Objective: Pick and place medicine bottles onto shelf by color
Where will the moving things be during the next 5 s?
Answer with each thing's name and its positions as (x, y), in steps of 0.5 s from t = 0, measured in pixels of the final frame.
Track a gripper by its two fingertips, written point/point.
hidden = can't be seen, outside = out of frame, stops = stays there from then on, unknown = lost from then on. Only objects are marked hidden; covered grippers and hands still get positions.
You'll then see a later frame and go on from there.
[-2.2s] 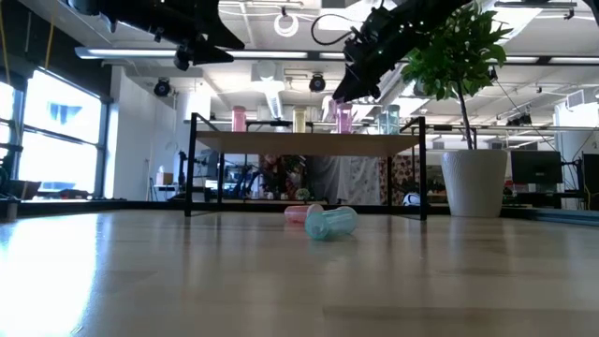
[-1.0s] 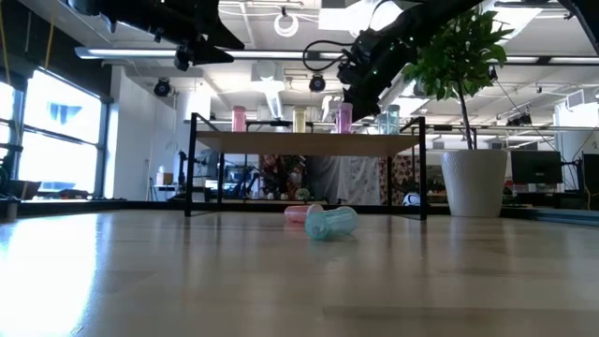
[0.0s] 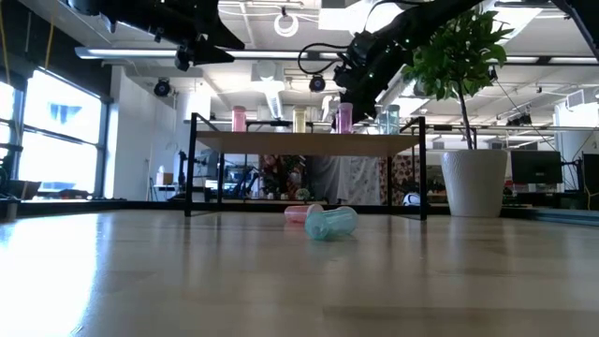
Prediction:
teal medicine bottle: (331, 224) (331, 224) (331, 224) (331, 224) (331, 224) (331, 224) (331, 224) (331, 224) (331, 224) (326, 217) (318, 205)
robot's left gripper: (232, 58)/(242, 47) (232, 58)/(242, 47) (231, 64)/(241, 54) (229, 71)/(239, 62) (227, 76)/(237, 68) (224, 84)/(233, 77) (217, 97)/(225, 90) (213, 102)/(221, 96) stops
robot's right gripper: (334, 130)/(337, 132) (334, 128)/(339, 131) (333, 115)/(338, 119) (338, 90)/(344, 94) (334, 71)/(344, 81) (341, 62)/(357, 74) (341, 84)/(366, 95) (323, 131)/(360, 143) (315, 196)/(361, 204) (307, 224)/(351, 232) (328, 229)/(354, 232)

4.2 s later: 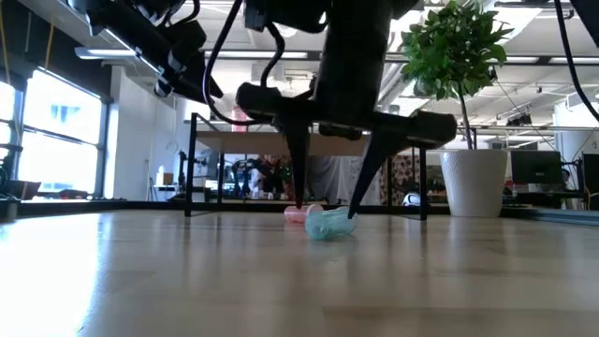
teal medicine bottle: (331, 224) (323, 212) (315, 200) (307, 188) (271, 111) (250, 47) (250, 11) hidden hidden hidden hidden
robot's left gripper: (213, 102)/(221, 96) (213, 103)/(221, 96) (213, 102)/(221, 97) (215, 103)/(221, 95) (220, 97)/(224, 84) (226, 80)/(222, 60) (242, 37)/(233, 9) outside outside outside outside
robot's right gripper: (305, 207)/(349, 216) (318, 227)/(358, 233) (331, 229)/(351, 232) (298, 194)/(314, 199) (266, 112)/(277, 119) (243, 52)/(252, 61) (246, 5)/(253, 14) outside outside stops

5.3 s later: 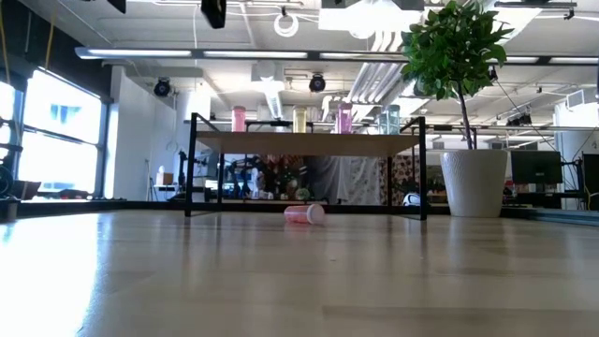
teal medicine bottle: hidden hidden (256, 10) (270, 26) (272, 20) (272, 19) (272, 24) (271, 28) (271, 28) (279, 29) (309, 30)
robot's left gripper: outside (257, 7)/outside (259, 23)/(259, 16) (274, 41)/(275, 34) (276, 32)/(277, 25) (276, 32)/(277, 25) (274, 40)/(275, 33) (274, 40)/(275, 34) (274, 40)/(275, 33) (273, 45)/(276, 30) (270, 47)/(274, 31)
robot's right gripper: outside outside outside outside outside/(269, 17) (264, 1)/(267, 20) (268, 7)/(271, 27) (268, 10)/(270, 24) (269, 12)/(271, 22) (272, 15)/(274, 25) (300, 16)/(304, 23)

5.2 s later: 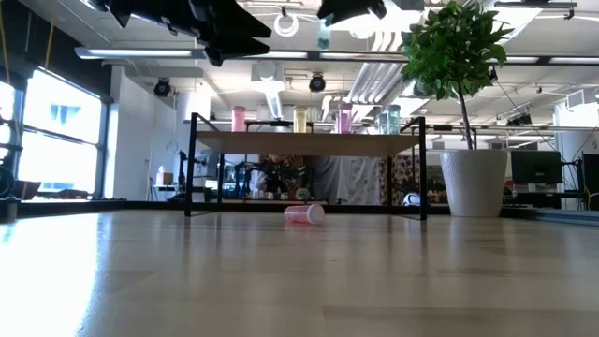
teal medicine bottle: (325, 31) (373, 18) (398, 42) (379, 81) (372, 105) (374, 114) (375, 123) stops
robot's left gripper: (269, 50)/(272, 37) (267, 50)/(273, 40) (260, 57)/(269, 49) (257, 62)/(266, 54) (252, 65)/(263, 59) stops
robot's right gripper: (317, 19)/(322, 25) (364, 7)/(368, 11) (390, 31)/(395, 33) (372, 73)/(377, 76) (364, 98)/(369, 100) (369, 117)/(373, 118) (370, 126)/(375, 127) stops

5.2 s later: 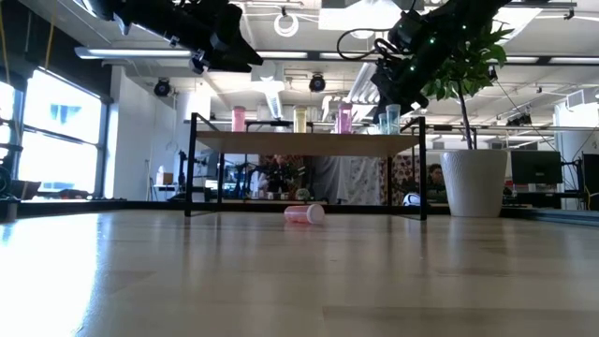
robot's left gripper: (250, 68)/(262, 63) (251, 68)/(262, 62) (251, 68)/(262, 62) (252, 68)/(263, 61) (252, 68)/(263, 61) (252, 68)/(263, 62) (253, 67)/(263, 61) (256, 74)/(262, 67) (231, 68)/(232, 60) (202, 65)/(201, 57) (198, 62)/(197, 54)
robot's right gripper: (373, 124)/(378, 125) (372, 124)/(378, 125) (370, 122)/(376, 124) (370, 125)/(378, 127) (370, 125)/(377, 127) (370, 120)/(378, 122) (370, 105)/(377, 108) (355, 75)/(362, 82) (344, 51)/(351, 63) (348, 78)/(359, 89) (342, 133)/(361, 144)

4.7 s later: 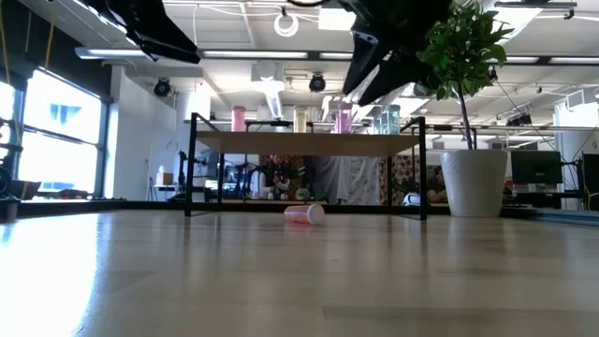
pink medicine bottle: (304, 214) (304, 214) (304, 214) (304, 214) (304, 214) (304, 214) (304, 214) (297, 214) (253, 174) (223, 113) (211, 66)
robot's left gripper: (200, 61)/(198, 52) (198, 63)/(196, 55) (196, 66)/(194, 57) (196, 66)/(194, 57) (196, 66)/(195, 58) (196, 67)/(195, 59) (196, 68)/(195, 61) (195, 68)/(195, 62) (190, 73)/(187, 59) (176, 82)/(176, 61) (175, 79)/(184, 47)
robot's right gripper: (346, 94)/(359, 105) (342, 156)/(362, 164) (326, 189)/(347, 193) (322, 196)/(341, 202) (313, 207)/(332, 211) (307, 211)/(324, 215) (305, 213)/(320, 216) (306, 215)/(314, 218) (259, 176)/(267, 183) (231, 106)/(236, 111) (224, 55)/(222, 60)

